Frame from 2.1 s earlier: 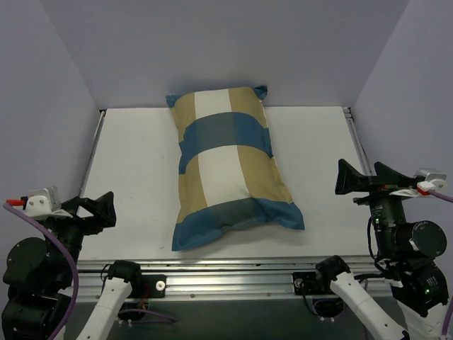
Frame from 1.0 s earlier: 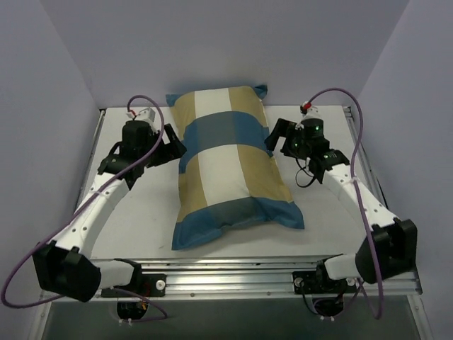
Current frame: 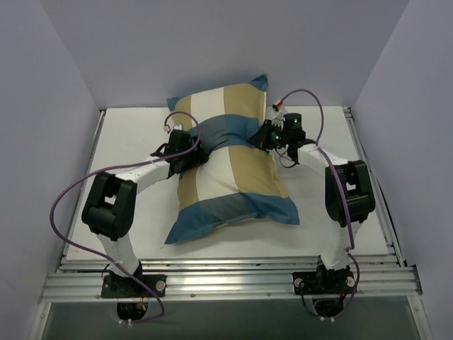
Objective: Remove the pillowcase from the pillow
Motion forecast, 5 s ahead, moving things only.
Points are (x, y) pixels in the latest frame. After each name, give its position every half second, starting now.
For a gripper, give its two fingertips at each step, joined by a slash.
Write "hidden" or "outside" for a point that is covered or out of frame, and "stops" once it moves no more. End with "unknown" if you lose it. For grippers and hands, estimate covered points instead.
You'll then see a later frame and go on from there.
blue, tan and white checked pillowcase: (226, 164) (222, 169) (221, 176) (226, 184) (224, 184) (210, 186) (196, 188) (195, 188) stops
robot's left gripper: (190, 166)/(209, 158) (224, 164)/(245, 159) (169, 198)/(189, 187) (151, 192)/(174, 182) (185, 159)/(208, 153) (160, 193)/(181, 182) (194, 160)/(219, 166) (194, 156)/(219, 165) (174, 160)/(194, 162) (179, 177)/(192, 175) (181, 179)/(194, 175)
robot's right gripper: (247, 141)/(247, 142) (243, 117)/(243, 117) (194, 185)/(199, 182) (206, 160)/(228, 152) (277, 164)/(302, 167) (250, 179)/(270, 177) (245, 179)/(266, 176) (246, 178)/(267, 176) (248, 177)/(268, 178) (236, 174)/(258, 173) (201, 171)/(224, 167)

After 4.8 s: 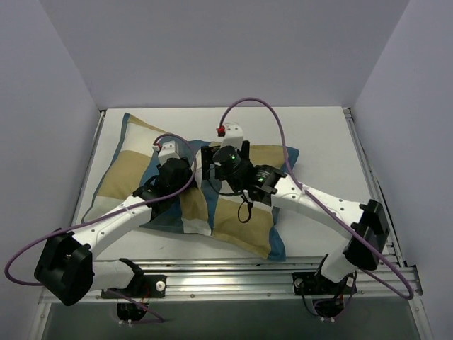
blue, tan and white checked pillowcase: (192, 187) (192, 187) (196, 190) (197, 192) (197, 193) (197, 193) (196, 193) (201, 203) (198, 202) stops
white pillow: hidden (192, 187) (195, 189) (196, 191) (196, 192) (196, 192) (195, 191) (199, 202) (195, 202) stops
robot's left gripper: (181, 178)/(194, 174) (182, 180)/(193, 175) (185, 183)/(195, 178) (184, 182)/(202, 180) (221, 148)/(242, 159) (231, 166)/(248, 180) (239, 175)/(239, 175) (234, 185)/(235, 185) (224, 199)/(225, 199) (220, 200)/(220, 200) (219, 179)/(240, 192)
robot's right gripper: (205, 165)/(229, 161) (215, 175)/(230, 173) (256, 177)/(272, 180) (257, 178)/(257, 178) (253, 177)/(254, 177) (253, 176)/(253, 176) (255, 173)/(256, 173) (266, 166)/(266, 166) (267, 169)/(267, 169) (264, 169)/(264, 169) (258, 172)/(258, 172)

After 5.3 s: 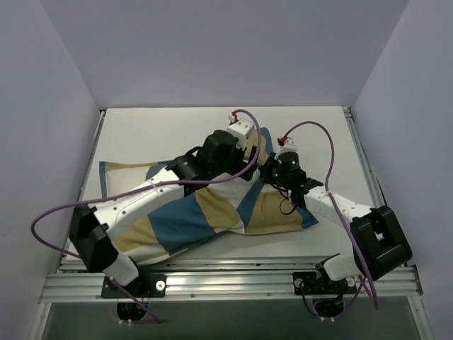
blue, tan and white checked pillowcase: (198, 200) (199, 200) (197, 201) (193, 206) (189, 209) (190, 209) (191, 209) (190, 212) stops
white pillow: (195, 200) (195, 199) (194, 200) (189, 204) (185, 208) (185, 207) (185, 208) (183, 211) stops
robot's left gripper: (233, 155)/(256, 166) (230, 166)/(253, 173) (244, 169)/(246, 169) (242, 179)/(243, 180) (241, 180)/(242, 181) (237, 184)/(238, 184) (229, 192)/(230, 192) (218, 200)/(219, 200) (220, 201)/(221, 202) (208, 206)/(209, 206) (222, 201)/(223, 202)
robot's right gripper: (258, 171)/(258, 171) (258, 171)/(258, 171) (252, 173)/(252, 173) (251, 170)/(253, 170) (251, 166)/(255, 166) (251, 164)/(252, 164) (253, 165)/(253, 165) (250, 171)/(250, 171) (250, 177)/(250, 177) (253, 174)/(253, 174) (249, 176)/(250, 176)

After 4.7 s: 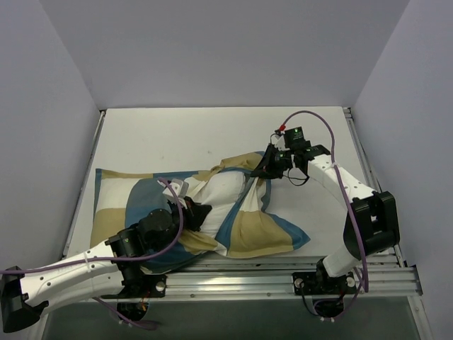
blue, tan and white checked pillowcase: (190, 215) (188, 214) (189, 213) (189, 213) (188, 213) (184, 214) (181, 213) (179, 206) (175, 201) stops
white pillow: (182, 215) (181, 212) (182, 211) (183, 211) (182, 211) (175, 212) (170, 210) (170, 202) (167, 197) stops
robot's left gripper: (209, 206)/(210, 207) (223, 197)/(225, 198) (227, 171)/(248, 181) (228, 160)/(250, 166) (239, 172)/(240, 172) (226, 177)/(227, 177) (218, 182)/(219, 183) (223, 154)/(224, 154) (201, 135)/(226, 138) (207, 166)/(229, 174) (210, 171)/(225, 176)
robot's right gripper: (253, 175)/(253, 175) (249, 171)/(250, 171) (246, 166)/(250, 165) (246, 166)/(250, 165) (248, 165)/(253, 164) (241, 169)/(241, 169) (256, 158)/(256, 158) (258, 152)/(266, 153) (237, 173)/(247, 173) (236, 178)/(245, 179) (231, 180)/(241, 181)

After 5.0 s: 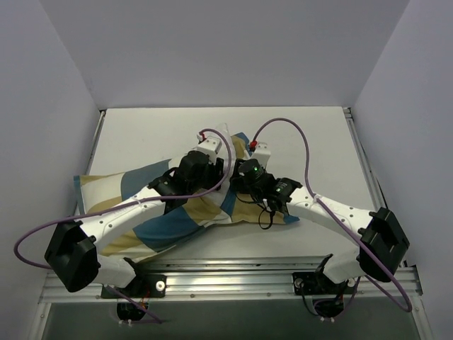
blue, tan and white checked pillowcase: (174, 200) (172, 200) (163, 204) (157, 207) (160, 206) (163, 206) (164, 206) (164, 205) (165, 202) (161, 203) (158, 204)
white pillow: (166, 198) (164, 197) (152, 201) (144, 203) (149, 202) (154, 202) (155, 202) (155, 201) (156, 199) (151, 199) (148, 201)
robot's left gripper: (211, 172)/(224, 176) (215, 174)/(215, 174) (200, 176)/(201, 176) (179, 172)/(179, 172) (196, 173)/(196, 172) (201, 169)/(201, 169) (202, 168)/(202, 168) (202, 169)/(202, 168) (202, 168)/(202, 168) (202, 171)/(202, 171) (189, 170)/(190, 170)
robot's right gripper: (231, 181)/(241, 181) (241, 184)/(241, 184) (257, 186)/(257, 186) (280, 196)/(280, 196) (232, 188)/(240, 189) (225, 199)/(235, 200) (225, 199)/(232, 200) (226, 199)/(234, 200) (225, 194)/(230, 195) (248, 190)/(248, 190) (272, 200)/(272, 200)

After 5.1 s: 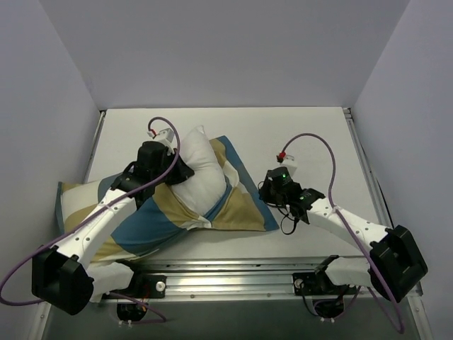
robot's left gripper: (193, 171)/(193, 171) (204, 151)/(225, 165) (212, 167)/(231, 183) (219, 182)/(219, 182) (218, 182)/(219, 182) (217, 183)/(217, 183) (214, 182)/(214, 182) (210, 175)/(210, 175) (202, 170)/(202, 170) (207, 175)/(207, 175) (206, 178)/(207, 177)
robot's right gripper: (260, 191)/(263, 192) (245, 202)/(254, 203) (248, 204)/(257, 205) (244, 201)/(253, 202) (222, 191)/(231, 192) (224, 194)/(230, 194) (229, 196)/(229, 196) (244, 192)/(244, 192) (257, 201)/(257, 202) (220, 185)/(228, 186) (224, 193)/(230, 193)

